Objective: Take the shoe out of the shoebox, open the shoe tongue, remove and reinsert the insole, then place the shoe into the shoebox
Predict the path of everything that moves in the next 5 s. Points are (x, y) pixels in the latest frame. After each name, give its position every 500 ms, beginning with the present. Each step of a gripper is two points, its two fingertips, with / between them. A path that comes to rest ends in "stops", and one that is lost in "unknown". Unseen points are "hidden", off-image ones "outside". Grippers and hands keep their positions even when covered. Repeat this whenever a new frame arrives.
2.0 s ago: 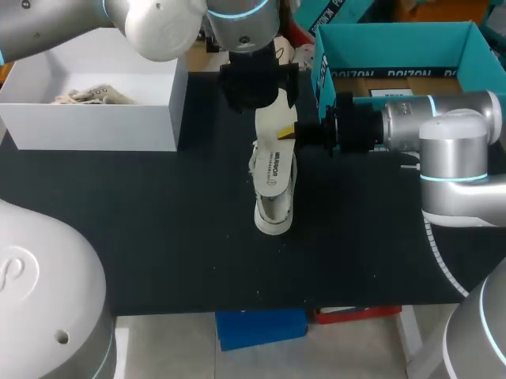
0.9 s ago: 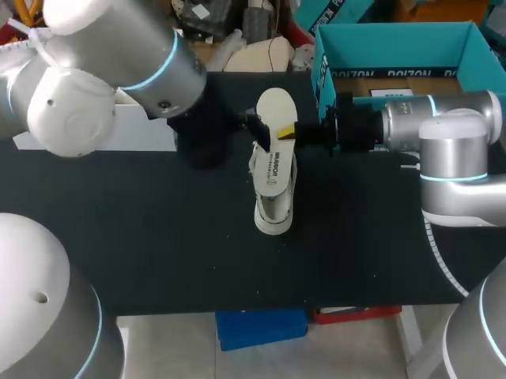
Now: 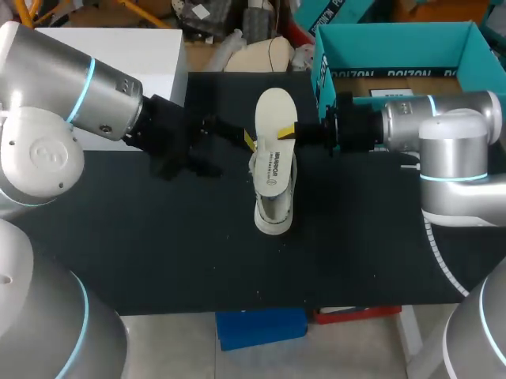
white insole with blue underside: (275, 142) (275, 142) (275, 142) (275, 142) (276, 142) (276, 144) (269, 165) (260, 179) (261, 193) (262, 205) (264, 213)
robot's left gripper: (253, 150)/(226, 172) (246, 151)/(228, 174) (244, 147)/(236, 174) (256, 145)/(253, 162) (275, 148)/(274, 152) (276, 152)/(276, 153) (268, 173)/(267, 175) (257, 186)/(255, 187) (262, 196)/(260, 197) (258, 208)/(257, 210) (259, 216)/(258, 218)
robot's right gripper: (277, 136)/(277, 137) (277, 136)/(277, 137) (277, 136)/(277, 137) (277, 136)/(277, 137) (277, 136)/(277, 137) (278, 134)/(279, 139) (292, 138)/(308, 156) (305, 150)/(332, 157) (307, 162)/(337, 160) (328, 189)/(363, 185) (339, 198)/(374, 192)

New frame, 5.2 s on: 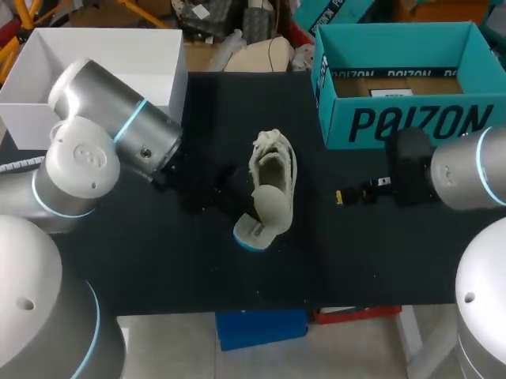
white insole with blue underside: (265, 216) (272, 206) (270, 205) (272, 210) (279, 208) (281, 203) (281, 201) (280, 198) (280, 195) (279, 193) (279, 190)
robot's left gripper: (262, 220)/(261, 222) (268, 211)/(266, 212) (268, 207)/(265, 208) (271, 217)/(269, 218) (279, 215)/(277, 216) (283, 209)/(281, 211) (281, 207)/(279, 208) (279, 199)/(278, 200) (286, 196)/(276, 204) (281, 212)/(278, 214) (278, 205)/(276, 207)

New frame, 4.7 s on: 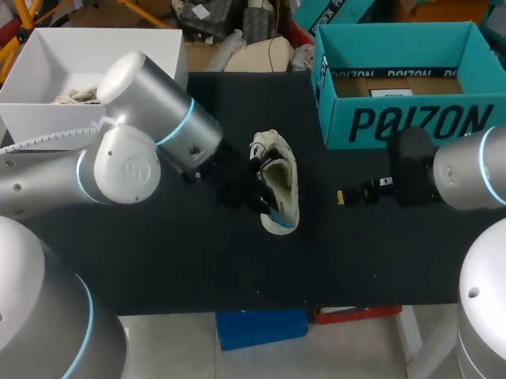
robot's left gripper: (278, 210)/(276, 212) (278, 202)/(276, 204) (277, 195)/(276, 197) (280, 196)/(278, 197) (279, 200)/(277, 201) (290, 181)/(264, 196) (279, 196)/(273, 199) (272, 206)/(272, 206) (278, 211)/(278, 211) (282, 215)/(282, 215) (292, 176)/(292, 176)

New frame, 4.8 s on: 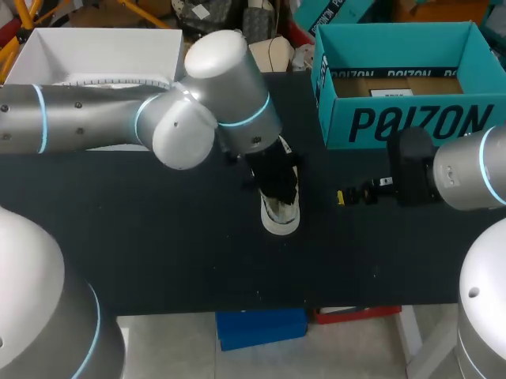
white insole with blue underside: (278, 185) (278, 185) (278, 185) (278, 185) (278, 185) (278, 185) (278, 185) (278, 185) (279, 180) (282, 143) (254, 78)
white canvas sneaker: (278, 182) (278, 182) (278, 182) (278, 182) (278, 182) (278, 182) (278, 182) (278, 182) (279, 178) (281, 141) (253, 76)
robot's left gripper: (293, 200)/(293, 200) (275, 145)/(275, 145) (274, 161)/(274, 161) (283, 177)/(283, 177) (269, 155)/(260, 162) (264, 162)/(245, 168) (264, 180)/(248, 185) (268, 185)/(253, 189) (265, 184)/(264, 184) (268, 147)/(267, 147) (243, 81)/(242, 82)

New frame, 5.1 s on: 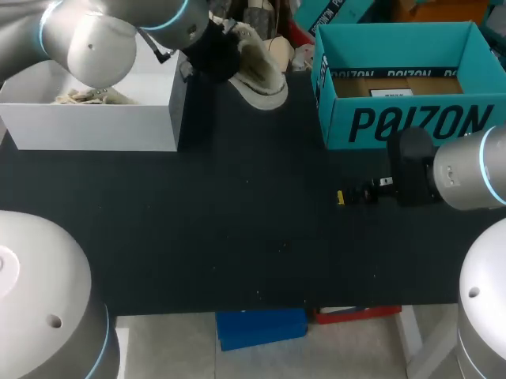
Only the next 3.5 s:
white insole with blue underside: (247, 64) (185, 47) (124, 30) (106, 30) (103, 38) (107, 47) (110, 66) (113, 88)
white canvas sneaker: (246, 62) (184, 44) (122, 27) (105, 27) (102, 35) (105, 45) (108, 64) (111, 85)
robot's left gripper: (228, 69)/(226, 70) (149, 45)/(149, 47) (105, 35)/(105, 36) (107, 38)/(106, 39) (103, 49)/(102, 50) (108, 54)/(107, 55) (106, 68)/(106, 69) (107, 67)/(106, 72)

